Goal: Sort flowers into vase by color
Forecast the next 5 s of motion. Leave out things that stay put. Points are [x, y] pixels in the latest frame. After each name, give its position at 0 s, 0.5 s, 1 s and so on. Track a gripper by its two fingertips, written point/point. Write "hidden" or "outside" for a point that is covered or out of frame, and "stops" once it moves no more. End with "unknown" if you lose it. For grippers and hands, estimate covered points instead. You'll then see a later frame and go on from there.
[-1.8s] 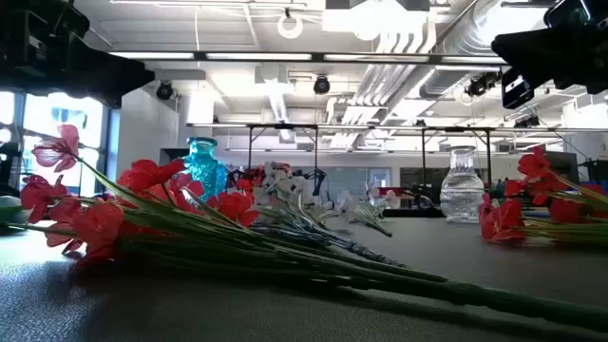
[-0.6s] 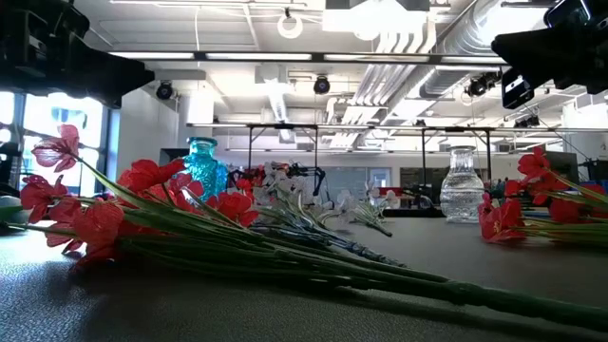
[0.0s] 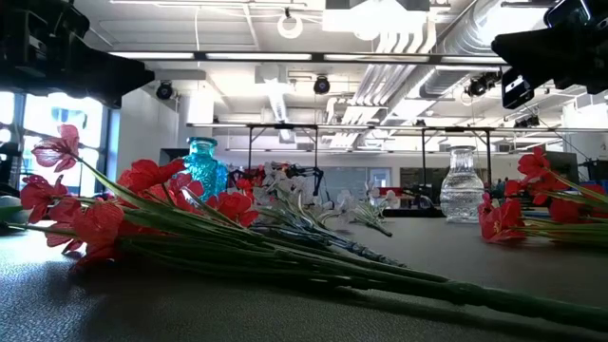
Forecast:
red flower bunch: hidden hidden hidden hidden hidden hidden hidden hidden [159, 153] [196, 53] [214, 22]
left gripper: [155, 75]/[144, 65] [155, 75]/[144, 65] [155, 47]/[151, 28] [169, 98]/[176, 89] [139, 140]/[145, 135] [102, 186]/[127, 182] [105, 203]/[123, 200] [109, 220]/[118, 219] [133, 167]/[138, 164] [189, 56]/[192, 51] [215, 24]/[212, 18]

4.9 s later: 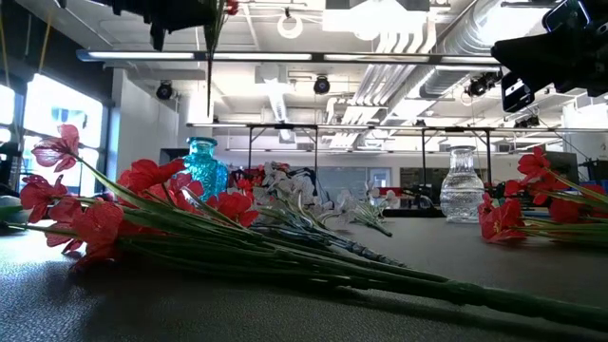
red flower bunch: [215, 19] [213, 36] [212, 52] [217, 74] [224, 85] [229, 86] stops
left gripper: [215, 19]/[212, 13] [215, 44]/[211, 38] [212, 63]/[209, 58] [189, 79]/[194, 69] [171, 84]/[181, 71] [169, 78]/[176, 62] [183, 55]/[184, 31] [181, 76]/[183, 53] [179, 96]/[182, 74] [183, 107]/[187, 88] [185, 110]/[189, 92]
right gripper: [490, 51]/[496, 43] [490, 51]/[496, 43] [490, 51]/[496, 43] [490, 51]/[496, 43] [490, 51]/[496, 43] [490, 51]/[496, 43] [490, 51]/[496, 43] [450, 66]/[454, 58] [410, 81]/[412, 73] [395, 178]/[376, 173] [379, 220]/[361, 219]

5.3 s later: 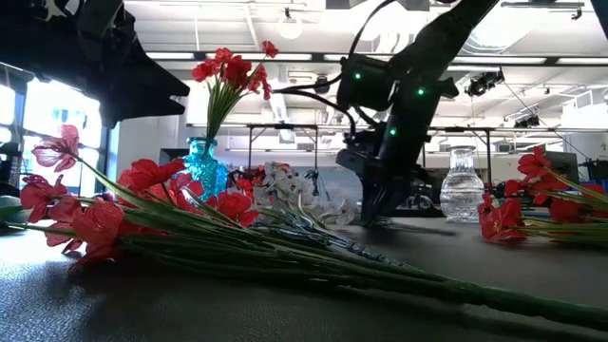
white flower bunch: [363, 209] [359, 119] [428, 34] [437, 45] [437, 70] [444, 98] [446, 105] stops
left gripper: [185, 109]/[190, 91] [185, 109]/[190, 91] [185, 109]/[190, 91] [185, 109]/[190, 91] [185, 109]/[190, 91] [185, 109]/[190, 91] [185, 109]/[190, 91] [185, 109]/[190, 91] [185, 109]/[190, 91] [185, 109]/[190, 91] [200, 75]/[206, 58]
right gripper: [368, 227]/[363, 224] [377, 143]/[370, 137] [429, 54]/[431, 50] [440, 67]/[445, 63] [444, 89]/[448, 86] [435, 101]/[459, 100] [473, 110]/[469, 103] [498, 136]/[479, 128] [507, 173]/[490, 168] [516, 211]/[501, 209] [523, 158]/[516, 154]

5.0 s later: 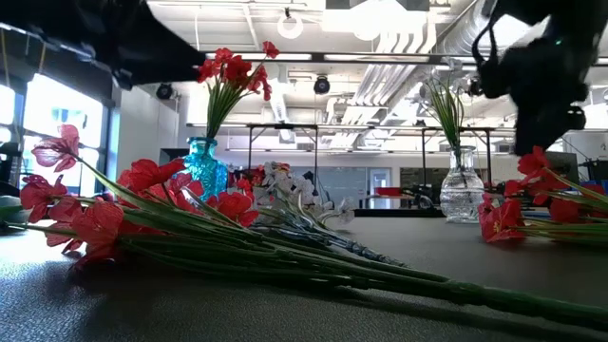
red flower bunch: [553, 209] [553, 209] [553, 209] [510, 186] [467, 163] [406, 39] [385, 19] [363, 23] [338, 26] [279, 20] [220, 14]
left gripper: [200, 75]/[206, 58] [212, 86]/[216, 71] [213, 88]/[217, 74] [213, 88]/[217, 74] [213, 88]/[217, 74] [228, 63]/[227, 46] [285, 20]/[275, 2] [355, 10]/[343, 2] [359, 13]/[349, 6] [298, 18]/[290, 12] [237, 24]/[232, 17]
right gripper: [523, 158]/[516, 154] outside outside outside [570, 201]/[564, 195] [429, 57]/[429, 51] [388, 0]/[394, 0] [371, 0]/[377, 0] [369, 0]/[374, 0] outside outside

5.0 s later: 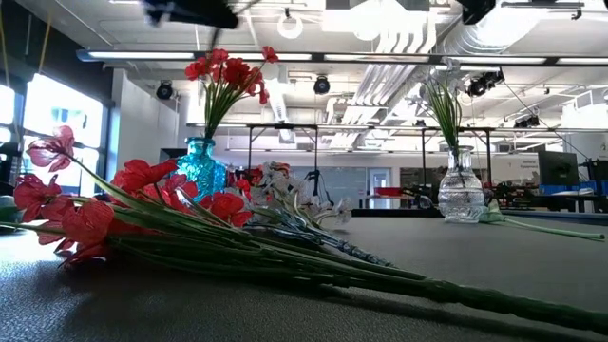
red flower bunch: [220, 14] [184, 14] [196, 33] [196, 63] [191, 70] [191, 73] [192, 75] stops
left gripper: [237, 24]/[232, 17] [198, 41]/[192, 35] [205, 63]/[199, 57] [209, 79]/[203, 73] [191, 65]/[171, 52] [184, 48]/[163, 45] outside outside [140, 26]/[128, 14] outside outside
right gripper: outside [385, 25]/[390, 3] [379, 31]/[384, 8] [379, 31]/[384, 8] [379, 31]/[384, 8] [379, 33]/[384, 9] [379, 37]/[385, 13] [387, 70]/[388, 46] [398, 120]/[393, 97] [397, 125]/[393, 102] [399, 126]/[398, 102]

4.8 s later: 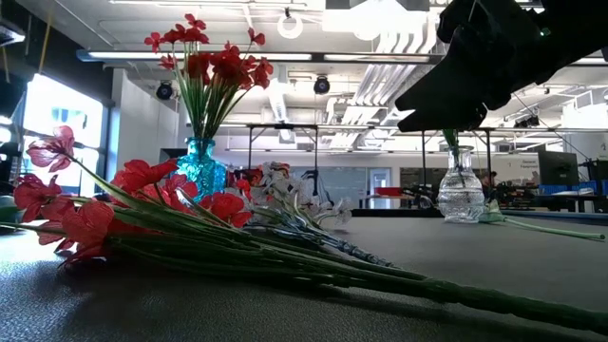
red flower bunch: [193, 76] [200, 78] [206, 81] stops
pale rose with green stem: [8, 211] [17, 209] [65, 139] [160, 30] [217, 21] [241, 22] [266, 24] [370, 24] [477, 23] [477, 30] [463, 50]
red flower bunch: [187, 233] [195, 233] [199, 233] [219, 235] [252, 238] [258, 239] [265, 240] stops
left gripper: outside outside [46, 150]/[49, 145] [116, 53]/[122, 46] outside outside outside outside [226, 75]/[233, 68] stops
right gripper: [398, 126]/[395, 104] [401, 125]/[401, 99] [438, 116]/[426, 85] [436, 62]/[419, 40] [355, 0]/[361, 0] outside outside outside outside [462, 19]/[468, 19] [456, 42]/[454, 26]

